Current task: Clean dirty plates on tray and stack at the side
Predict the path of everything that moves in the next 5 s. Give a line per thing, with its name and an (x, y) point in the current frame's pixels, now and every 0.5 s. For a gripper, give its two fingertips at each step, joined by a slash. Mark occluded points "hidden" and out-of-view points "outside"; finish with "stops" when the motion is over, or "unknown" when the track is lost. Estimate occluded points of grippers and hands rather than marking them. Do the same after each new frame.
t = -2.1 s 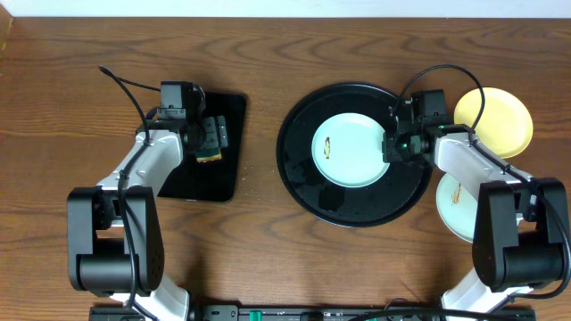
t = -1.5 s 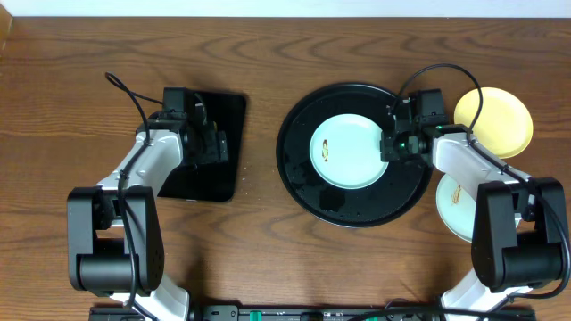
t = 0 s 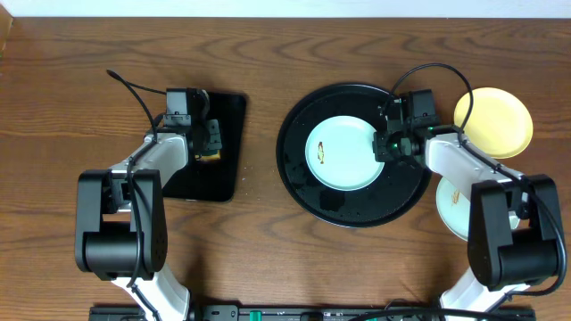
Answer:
yellow and green sponge: (207, 147) (205, 137) (202, 126) (202, 125) (201, 131) (212, 138) (290, 133) (309, 139) (314, 147) (319, 153) (322, 153)
robot's left gripper: (200, 135)/(217, 133) (203, 130)/(205, 130) (196, 115)/(198, 114) (196, 117)/(198, 117) (196, 124)/(199, 124) (200, 124)/(202, 123) (295, 118)/(297, 119) (323, 134)/(325, 134) (322, 139)/(324, 140) (322, 144)/(324, 144) (325, 145)/(326, 146)

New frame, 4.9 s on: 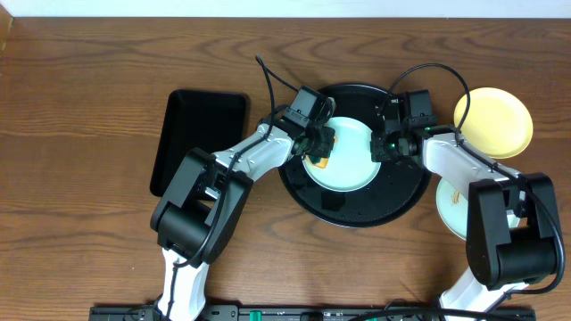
yellow and green sponge: (321, 152) (324, 155) (332, 165) (340, 111) (324, 116) (322, 136) (322, 144) (319, 156) (313, 150) (313, 159) (310, 152)
robot's left gripper: (325, 145)/(327, 145) (327, 150)/(329, 150) (337, 160)/(339, 160) (343, 100)/(344, 99) (327, 109)/(328, 108) (326, 132)/(328, 132) (327, 130)/(329, 130) (323, 144)/(325, 144) (317, 137)/(319, 137) (315, 148)/(317, 148) (342, 157)/(344, 156)

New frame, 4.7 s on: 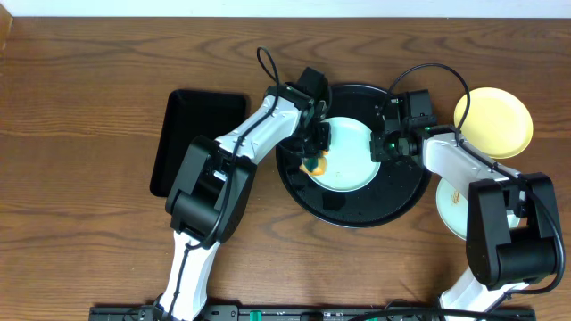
mint green plate: (341, 154) (341, 154) (341, 154) (341, 154) (340, 154) (343, 146) (355, 124) (354, 108) (359, 118) (356, 133) (355, 130)
yellow and green sponge: (313, 163) (309, 145) (260, 127) (219, 136) (203, 148) stops
robot's left gripper: (318, 156)/(320, 156) (346, 126)/(348, 125) (260, 120)/(263, 119) (190, 131)/(209, 126) (185, 140)/(217, 130) (185, 140)/(217, 130) (185, 140)/(217, 130) (184, 140)/(217, 130) (184, 140)/(218, 130) (187, 143)/(219, 133) (189, 157)/(218, 149)
robot's right gripper: (375, 146)/(375, 146) (375, 146)/(375, 146) (373, 147)/(378, 147) (370, 148)/(379, 147) (368, 147)/(379, 146) (379, 132)/(379, 132) (391, 112)/(391, 112) (389, 105)/(389, 105) (397, 117)/(397, 117) (398, 107)/(398, 107) (394, 116)/(394, 116)

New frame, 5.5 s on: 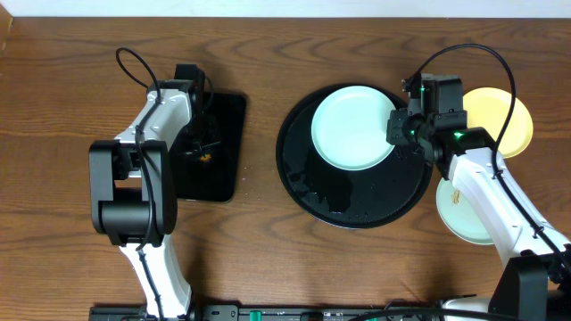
mint green plate: (354, 128) (354, 128) (354, 128) (354, 130) (353, 132) (352, 134) (351, 134) (350, 133) (348, 132) (345, 132) (341, 132)
yellow and green sponge: (203, 148) (203, 146) (204, 146) (205, 144) (205, 136) (206, 127) (258, 126) (323, 127) (359, 126) (351, 122) (341, 120)
robot's left gripper: (200, 154)/(205, 153) (187, 141)/(218, 132) (189, 136)/(213, 129) (199, 141)/(201, 141) (195, 117)/(197, 117) (200, 107)/(202, 106) (206, 95)/(208, 95) (332, 88)/(334, 88) (364, 111)/(367, 111) (357, 104)/(359, 104) (339, 104)/(341, 104)
robot's right gripper: (394, 119)/(394, 119) (394, 119)/(394, 119) (394, 120)/(394, 120) (395, 122)/(395, 122) (391, 122)/(391, 122) (390, 122)/(390, 122) (389, 122)/(389, 122) (389, 123)/(389, 123) (384, 118)/(384, 118) (375, 117)/(375, 117) (377, 117)/(377, 117)

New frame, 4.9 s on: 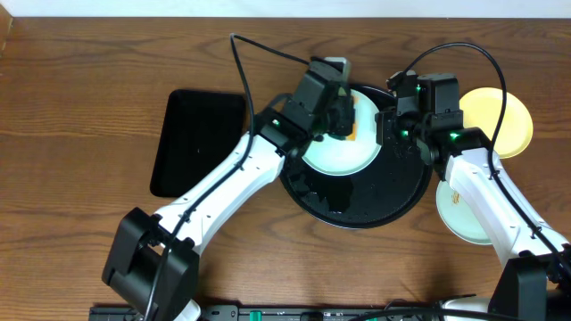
mint green plate: (342, 132) (342, 131) (342, 131) (341, 131) (345, 127) (328, 123) (274, 113) (218, 101) (202, 93) (206, 87) (223, 87)
yellow and green sponge: (344, 119) (336, 122) (338, 126) (311, 127) (247, 119) (204, 140) (196, 137) (186, 147) stops
robot's left gripper: (345, 105)/(347, 105) (339, 107)/(342, 108) (343, 113)/(345, 113) (339, 112)/(341, 112) (243, 104)/(245, 104) (203, 129)/(205, 128) (195, 124)/(197, 123) (178, 136)/(180, 136) stops
robot's right gripper: (376, 117)/(376, 117) (379, 117)/(379, 117) (382, 116)/(382, 116) (378, 117)/(378, 117) (382, 112)/(382, 112) (369, 108)/(369, 108) (317, 94)/(317, 94) (244, 80)/(244, 80) (232, 75)/(232, 75) (233, 73)/(233, 73) (239, 76)/(239, 76)

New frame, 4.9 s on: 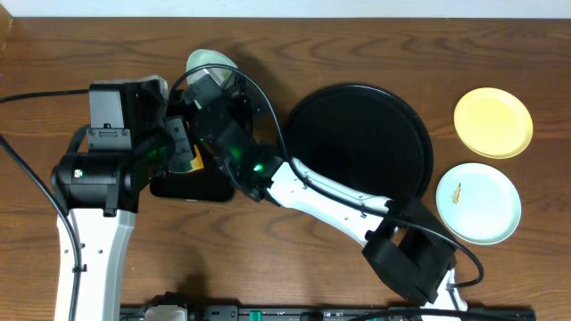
mint green plate: (214, 86) (260, 89) (482, 82) (535, 138) (565, 164) (568, 166) (569, 166) (569, 166) (560, 153) (523, 101) (487, 115)
yellow and green sponge: (186, 152) (190, 149) (196, 147) stops
robot's left gripper: (179, 134)/(182, 134) (183, 131)/(186, 130) (192, 130)/(195, 129) (193, 126)/(196, 125) (193, 127)/(196, 127) (193, 130)/(196, 129) (194, 131)/(196, 130) (194, 132)/(196, 131) (194, 132)/(196, 132) (194, 133)/(196, 132) (191, 127)/(193, 126)
robot's right gripper: (239, 73)/(239, 73) (294, 66)/(294, 66) (533, 89)/(533, 89) (540, 117)/(553, 128) (524, 125)/(548, 142) outside outside outside outside (553, 127)/(553, 127) (509, 143)/(527, 157)

